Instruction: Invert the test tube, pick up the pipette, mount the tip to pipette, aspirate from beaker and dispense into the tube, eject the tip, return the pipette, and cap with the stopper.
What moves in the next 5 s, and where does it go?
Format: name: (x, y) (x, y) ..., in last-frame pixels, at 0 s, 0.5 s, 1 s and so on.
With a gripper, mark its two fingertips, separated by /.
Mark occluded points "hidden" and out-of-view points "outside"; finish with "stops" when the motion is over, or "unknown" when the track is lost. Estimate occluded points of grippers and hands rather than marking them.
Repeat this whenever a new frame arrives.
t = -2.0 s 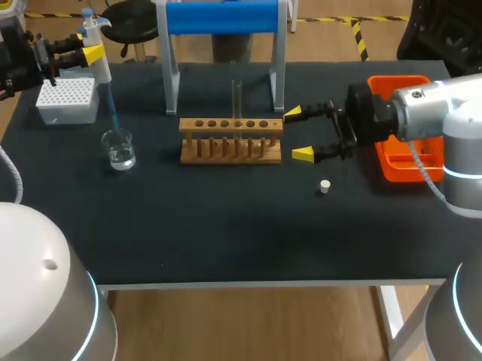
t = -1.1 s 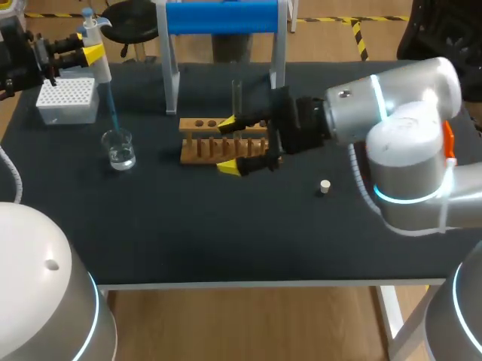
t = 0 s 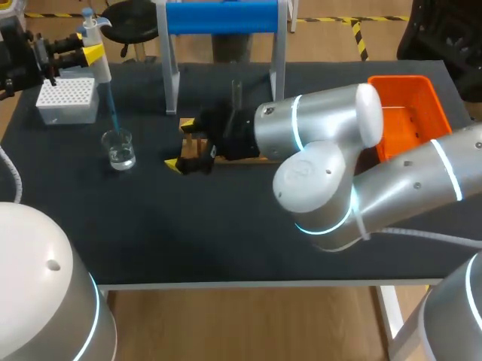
white pipette with blue tip: (100, 66) (100, 66) (100, 66) (100, 66) (100, 66) (100, 66) (100, 72) (102, 80) (103, 86) (102, 92) (102, 95)
robot's left gripper: (99, 39)/(102, 46) (99, 39)/(102, 46) (99, 39)/(102, 46) (99, 39)/(102, 46) (99, 39)/(102, 46) (99, 39)/(102, 46) (99, 45)/(102, 52) (101, 52)/(105, 59) (103, 58)/(106, 65) (101, 65)/(105, 72) (101, 70)/(104, 76)
robot's right gripper: (165, 163)/(179, 132) (157, 166)/(172, 135) (154, 170)/(169, 139) stops

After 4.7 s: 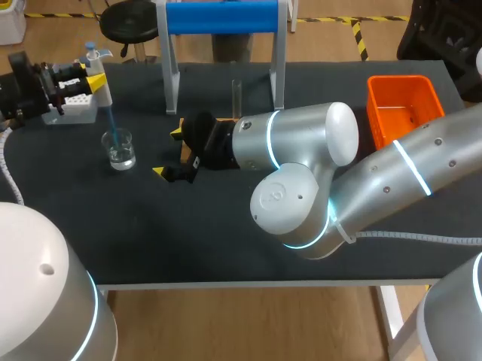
robot's right gripper: (154, 170)/(169, 139) (154, 170)/(169, 139) (154, 170)/(169, 139) (154, 170)/(169, 139) (155, 163)/(171, 130) (150, 132)/(165, 95) (137, 115)/(147, 75) (118, 99)/(121, 59) (110, 82)/(106, 46) (100, 66)/(99, 42) (100, 54)/(100, 53)

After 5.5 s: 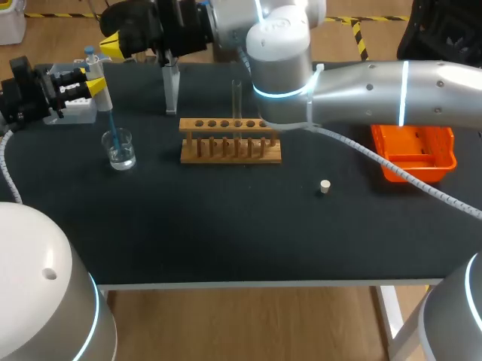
robot's right gripper: (99, 50)/(99, 50) (91, 45)/(91, 45) (82, 40)/(82, 40) (75, 43)/(75, 43) (77, 48)/(77, 48) (77, 51)/(77, 51) (79, 54)/(79, 54) (82, 58)/(82, 58) (83, 63)/(83, 63) (80, 48)/(80, 48) (89, 32)/(87, 24)

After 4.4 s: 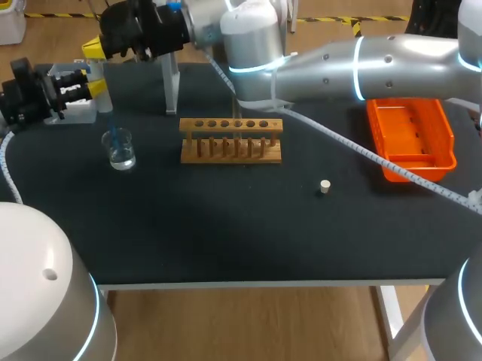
robot's right gripper: (81, 52)/(81, 52) (84, 35)/(83, 31) (124, 25)/(119, 0) (190, 41)/(181, 14) (247, 72)/(238, 44) (255, 95)/(245, 66) (253, 102)/(244, 76) (247, 110)/(240, 85) (239, 112)/(234, 87) (232, 113)/(230, 87) (229, 116)/(228, 89)

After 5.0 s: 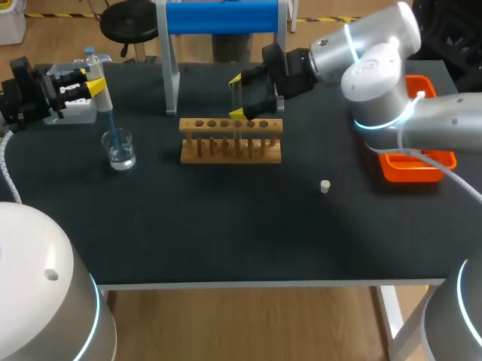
white pipette with blue tip: (102, 99) (102, 99) (102, 99) (102, 99) (102, 97) (103, 82) (119, 53) (162, 25) (193, 11) (216, 0) (216, 0)
robot's left gripper: (101, 73)/(104, 79) (101, 73)/(104, 79) (101, 73)/(104, 79) (101, 73)/(104, 79) (101, 72)/(104, 79) (101, 57)/(104, 64) (118, 21)/(121, 28) outside outside outside outside

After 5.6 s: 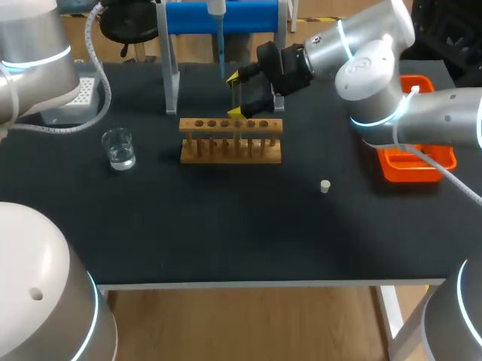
white pipette with blue tip: (216, 0) (216, 0) (216, 0) (216, 0) (216, 0) (218, 0) (223, 0) (228, 0) (232, 0) stops

